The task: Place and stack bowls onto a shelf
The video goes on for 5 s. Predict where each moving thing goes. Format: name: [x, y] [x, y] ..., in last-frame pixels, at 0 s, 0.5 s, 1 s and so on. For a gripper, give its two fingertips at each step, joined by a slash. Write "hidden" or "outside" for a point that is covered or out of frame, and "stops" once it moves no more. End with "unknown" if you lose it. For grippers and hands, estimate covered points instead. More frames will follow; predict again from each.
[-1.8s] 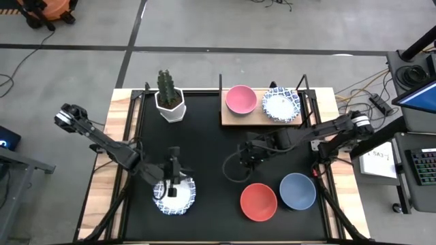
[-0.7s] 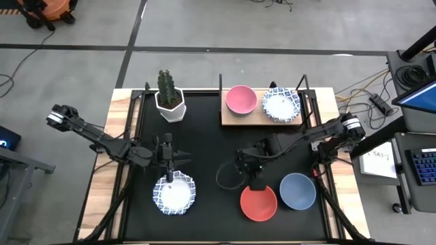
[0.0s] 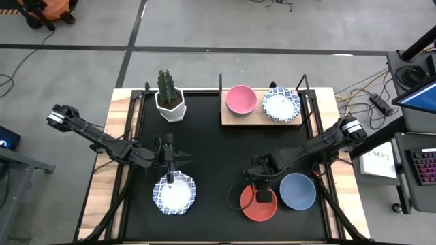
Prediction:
red bowl: [259, 202] [259, 202] [250, 186] [244, 121] [244, 95] [241, 98] stops
right gripper: [253, 191]/[243, 182] [252, 190]/[248, 186] [245, 171]/[241, 167] [249, 108]/[247, 104] [255, 85]/[255, 81] [251, 87]/[253, 82] [249, 86]/[252, 80] [246, 84]/[250, 78] [243, 83]/[245, 78] [241, 85]/[241, 81] [242, 96]/[240, 93]

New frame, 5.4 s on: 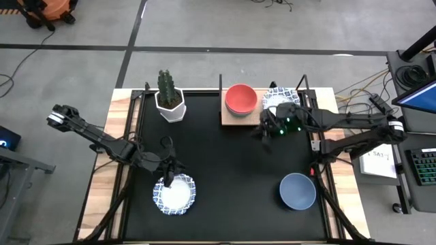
blue and white patterned bowl: [174, 193] [174, 193] [174, 194] [176, 192] [180, 187] [184, 182] [188, 179] [190, 178] stops
left gripper: [187, 166]/[184, 171] [172, 173]/[163, 178] [168, 179]/[161, 182] [166, 181]/[161, 183] [169, 177]/[164, 181] [171, 173]/[167, 178] [173, 171]/[170, 176] [175, 170]/[172, 176] [178, 170]/[174, 175] stops
right gripper: [251, 135]/[251, 131] [253, 160]/[251, 156] [250, 165]/[247, 160] [242, 169]/[238, 163] [227, 172]/[223, 165] [211, 175]/[207, 166] [203, 175]/[198, 166] [205, 171]/[201, 163] [207, 167]/[203, 160] [230, 139]/[227, 134] [256, 102]/[254, 97]

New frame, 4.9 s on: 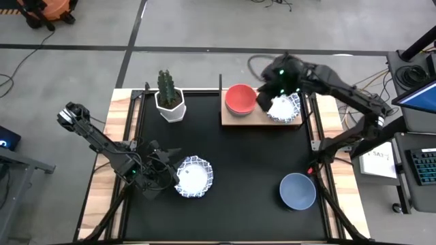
blue and white patterned bowl: [193, 177] [193, 177] [192, 177] [193, 176] [196, 179] [226, 155] [262, 110] [275, 102] [281, 103] stops
left gripper: [179, 169]/[176, 175] [178, 177]/[174, 180] [172, 180]/[168, 185] [176, 182]/[172, 187] [176, 182]/[172, 187] [174, 176]/[171, 183] [178, 173]/[175, 184] [179, 172]/[176, 184] [179, 172]/[176, 184] [183, 171]/[180, 183] [185, 170]/[184, 182]
right gripper: [260, 93]/[258, 88] [240, 138]/[238, 133] [217, 168]/[215, 159] [208, 174]/[206, 163] [206, 172]/[205, 166] [233, 138]/[231, 134] [275, 97]/[275, 93] [288, 90]/[288, 85] [293, 91]/[294, 86] [280, 119]/[279, 113] [276, 152]/[272, 145]

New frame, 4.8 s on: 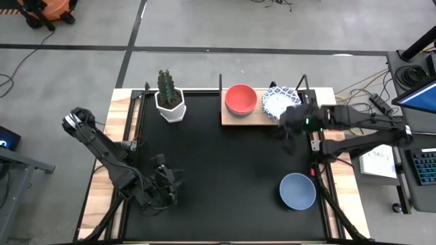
blue bowl: [298, 191] [298, 191] [298, 191] [288, 192] [252, 152] [244, 102] [243, 94] [240, 97] stops
left gripper: [185, 170]/[183, 182] [186, 170]/[184, 182] [186, 170]/[184, 182] [186, 170]/[184, 182] [185, 166]/[186, 178] [185, 165]/[187, 176] stops
right gripper: [272, 136]/[270, 130] [282, 175]/[275, 167] [284, 186]/[274, 179] [276, 184]/[270, 180] [255, 140]/[253, 136] [257, 93]/[257, 89] [256, 85]/[258, 81] [252, 86]/[254, 82] [243, 84]/[247, 78] [242, 85]/[244, 80] [240, 86]/[240, 83]

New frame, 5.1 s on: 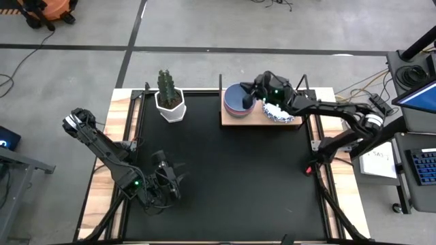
left gripper: [186, 163]/[189, 174] [186, 163]/[189, 172] [187, 163]/[189, 171] [187, 164]/[188, 174] [190, 171]/[189, 180] [183, 162]/[183, 167] [178, 154]/[178, 157] [176, 149]/[176, 151] [173, 149]/[173, 151] [172, 146]/[172, 148] [172, 144]/[172, 146]
right gripper: [240, 86]/[239, 83] [235, 97]/[234, 94] [232, 104]/[232, 101] [233, 111]/[233, 108] [247, 135]/[247, 132] [258, 142]/[258, 140] [262, 143]/[262, 141] [264, 145]/[264, 143] [265, 146]/[265, 144] [274, 148]/[274, 146] [280, 149]/[280, 147]

